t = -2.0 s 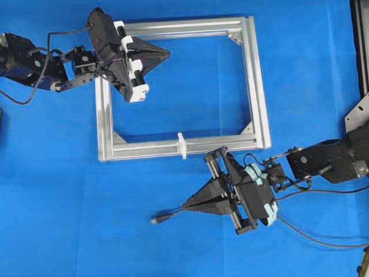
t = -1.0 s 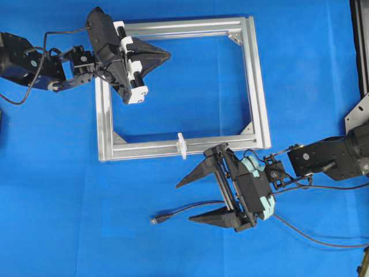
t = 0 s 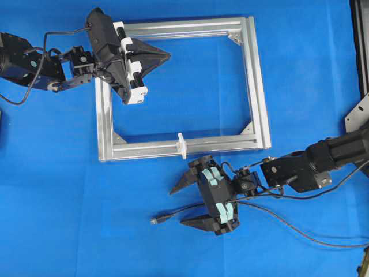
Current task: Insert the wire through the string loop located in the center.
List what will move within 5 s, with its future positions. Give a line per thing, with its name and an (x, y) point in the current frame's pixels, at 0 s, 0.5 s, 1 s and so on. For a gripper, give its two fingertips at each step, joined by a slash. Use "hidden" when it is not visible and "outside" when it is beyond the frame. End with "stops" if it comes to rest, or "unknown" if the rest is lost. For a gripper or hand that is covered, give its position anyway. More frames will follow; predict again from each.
black wire with USB plug: (261, 209) (261, 205) (263, 203) (265, 197) (265, 197) (265, 197) (265, 197) (266, 197) (281, 189) (291, 182) (291, 162)
robot's right gripper: (180, 226)/(170, 193) (175, 210)/(175, 209) (178, 209)/(178, 208) (184, 205)/(183, 204) (184, 205)/(184, 204) (184, 205)/(184, 204) (184, 205)/(184, 204) (184, 205)/(184, 204) (208, 198)/(208, 196) (232, 188)/(232, 187) (225, 154)/(225, 153)

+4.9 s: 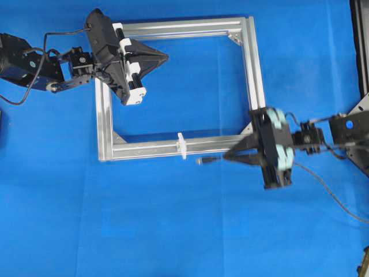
black wire with USB plug: (291, 163) (291, 155) (291, 151) (291, 151) (291, 151) (290, 151) (285, 152) (274, 157) (268, 160) stops
robot's left gripper: (164, 60)/(165, 62) (164, 60)/(165, 62) (164, 60)/(165, 62) (164, 60)/(165, 62) (164, 60)/(165, 62) (164, 60)/(165, 62) (164, 60)/(165, 62) (164, 60)/(165, 62) (164, 60)/(165, 62) (163, 64)/(164, 66) (165, 112)/(165, 114)
robot's right gripper: (226, 163)/(226, 162) (223, 139)/(223, 138) (223, 139)/(223, 138) (223, 139)/(223, 138) (223, 139)/(223, 138) (223, 139)/(223, 138) (217, 140)/(217, 139) (193, 144)/(193, 144) (184, 146)/(184, 145) stops

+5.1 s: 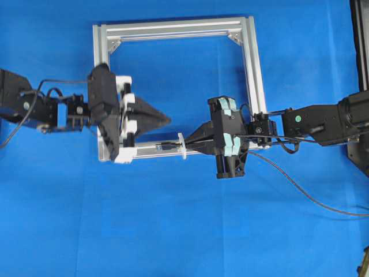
robot's left gripper: (165, 121)/(165, 123) (164, 152)/(163, 154) (164, 151)/(164, 155) (165, 135)/(162, 173) (168, 139)/(166, 176) (168, 138)/(167, 174) (168, 136)/(167, 173) (168, 137)/(167, 173) (168, 138)/(167, 171) (168, 148)/(168, 153) (168, 148)/(168, 153)

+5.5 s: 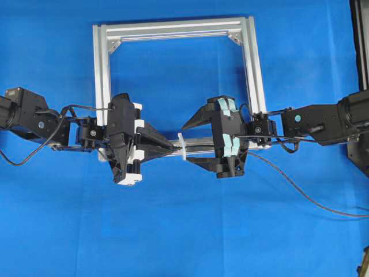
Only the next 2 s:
black wire with USB plug: (268, 162) (261, 166) (245, 174) (228, 178) (218, 178)
robot's left gripper: (168, 148)/(168, 153) (166, 148)/(166, 153) (130, 145)/(129, 151) (91, 140)/(91, 146) (77, 144)/(76, 149)

